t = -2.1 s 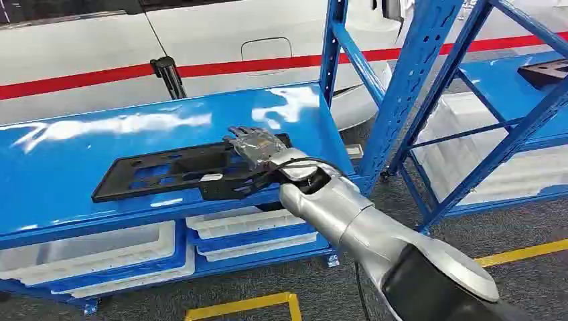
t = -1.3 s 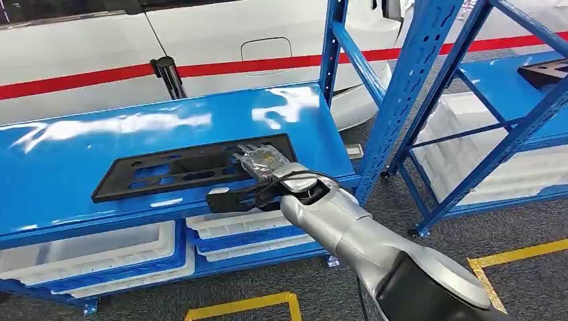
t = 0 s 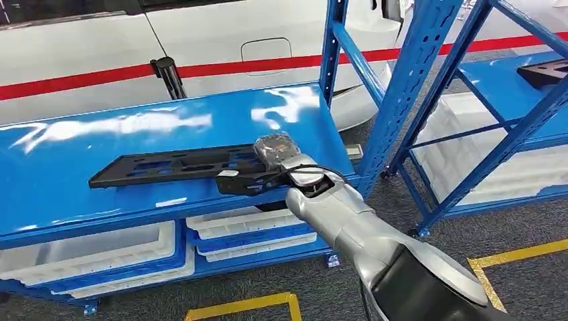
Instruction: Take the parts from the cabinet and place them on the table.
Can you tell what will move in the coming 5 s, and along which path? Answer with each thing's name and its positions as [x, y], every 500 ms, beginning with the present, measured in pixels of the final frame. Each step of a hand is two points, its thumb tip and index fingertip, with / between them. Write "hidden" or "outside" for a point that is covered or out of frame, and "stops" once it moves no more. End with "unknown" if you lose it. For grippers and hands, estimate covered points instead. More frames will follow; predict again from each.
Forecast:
black slotted plastic panel: [191, 163] [142, 127] [142, 108] [146, 116] [146, 127] [150, 126] [148, 124] [145, 123] [142, 121] stops
silver robot hand: [253, 166]/[252, 152] [240, 139]/[235, 124] [252, 132]/[245, 114] [257, 145]/[251, 125] [260, 157]/[252, 136] [263, 158]/[255, 136] [263, 157]/[255, 135] [261, 157]/[253, 135] [260, 156]/[252, 135] stops

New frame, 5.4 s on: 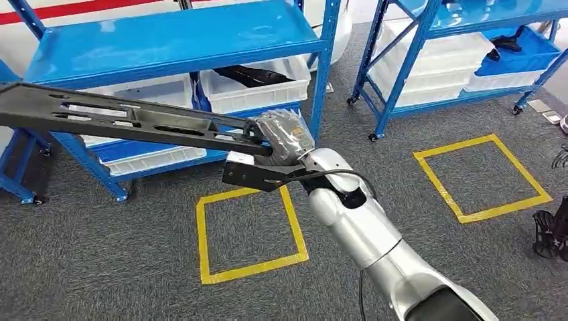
black slotted plastic panel: [138, 120] [141, 114] [143, 109] [146, 104] [163, 97] [179, 91] [235, 94] [271, 96] [276, 105] [285, 106] [296, 105]
silver robot hand: [256, 155]/[248, 135] [258, 153]/[251, 133] [261, 151]/[254, 131] [264, 149]/[257, 129] [276, 145]/[269, 124] [289, 140]/[281, 119] [324, 144]/[318, 122] [353, 150]/[348, 128] [358, 154]/[352, 133] [367, 154]/[361, 133] [377, 154]/[370, 133]

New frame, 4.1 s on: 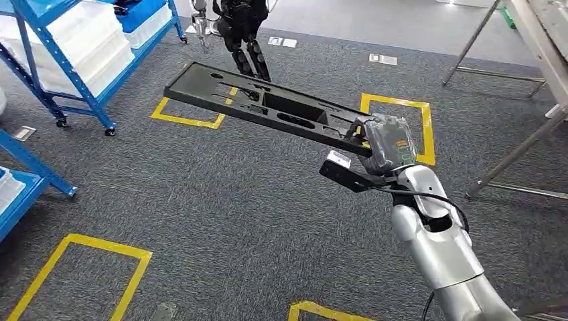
black slotted plastic panel: [277, 107] [287, 106] [298, 105] [309, 99] [315, 91] [325, 88] [348, 80] [375, 74] [387, 74] [395, 75] [387, 78]
silver robot hand: [359, 154]/[353, 134] [369, 154]/[363, 133] [379, 154]/[372, 133] [387, 149]/[381, 127] [390, 140]/[384, 119] [397, 135]/[392, 113] [417, 127]/[415, 105] [439, 122]/[438, 100] [446, 124]/[447, 102] [450, 128]/[453, 105] [439, 129]/[441, 106]

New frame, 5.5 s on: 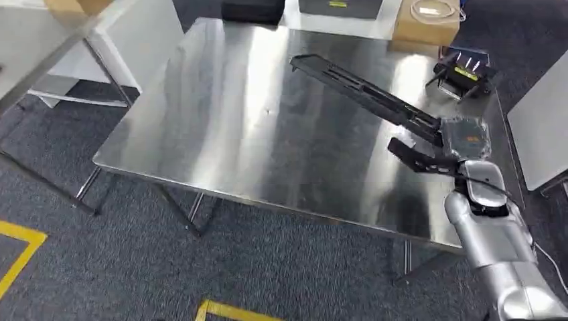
black slotted plastic panel: [382, 102] [353, 149] [348, 165] [348, 171] [352, 170] [355, 168] [358, 170] [356, 168] [352, 155] [350, 138] [349, 119]
silver robot hand: [429, 147]/[434, 127] [395, 169]/[401, 144] [391, 141]/[412, 105] [389, 127]/[417, 88] [389, 124]/[417, 85] [390, 121]/[418, 82] [393, 119]/[421, 80] stops

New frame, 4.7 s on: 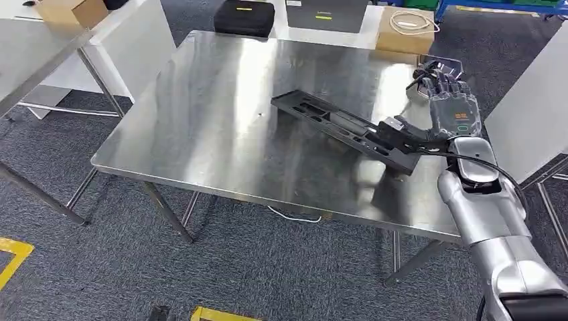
black slotted plastic panel: [346, 129] [351, 113] [350, 91] [358, 78] [362, 66] [379, 52] [413, 59] [439, 69] [254, 32] [182, 74] [124, 108]
silver robot hand: [397, 117]/[424, 79] [395, 117]/[422, 78] [393, 118]/[420, 80] [390, 114]/[418, 75] [391, 114]/[419, 74] [383, 113]/[411, 70] [375, 117]/[400, 74] [370, 121]/[394, 76] [367, 129]/[390, 87] [366, 132]/[389, 90] [374, 144]/[397, 108]
human hand on the left: outside outside outside outside outside [174, 5]/[175, 12] [205, 7]/[204, 14] [249, 9]/[248, 17] [213, 22]/[201, 27] [173, 41]/[164, 44] [141, 57]/[134, 59]
human hand on the right: outside outside outside outside outside outside [366, 41]/[382, 37] [390, 46]/[407, 43] [288, 12]/[293, 20] [185, 72]/[183, 81] [98, 125]/[91, 135]

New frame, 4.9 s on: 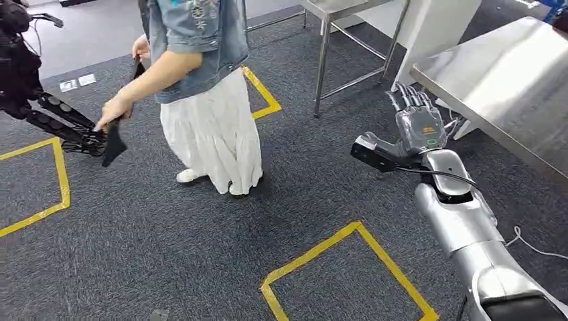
black slotted plastic panel: [124, 108] hidden hidden hidden hidden hidden [4, 72] [31, 63] [82, 48] [138, 32] [181, 25]
silver robot hand: [366, 134]/[388, 92] [406, 183]/[432, 172] [438, 222]/[467, 235] outside outside outside outside outside outside outside outside
human hand on the left: [141, 57]/[134, 59] outside outside outside outside [11, 85]/[17, 99] [213, 89]/[212, 97] [367, 136]/[362, 142] outside outside outside
human hand on the right: [104, 120]/[95, 130] [76, 147]/[76, 155] [56, 160]/[63, 167] [68, 119]/[74, 127] [81, 77]/[86, 86] [158, 65]/[162, 73] [289, 67]/[292, 74] outside outside outside outside

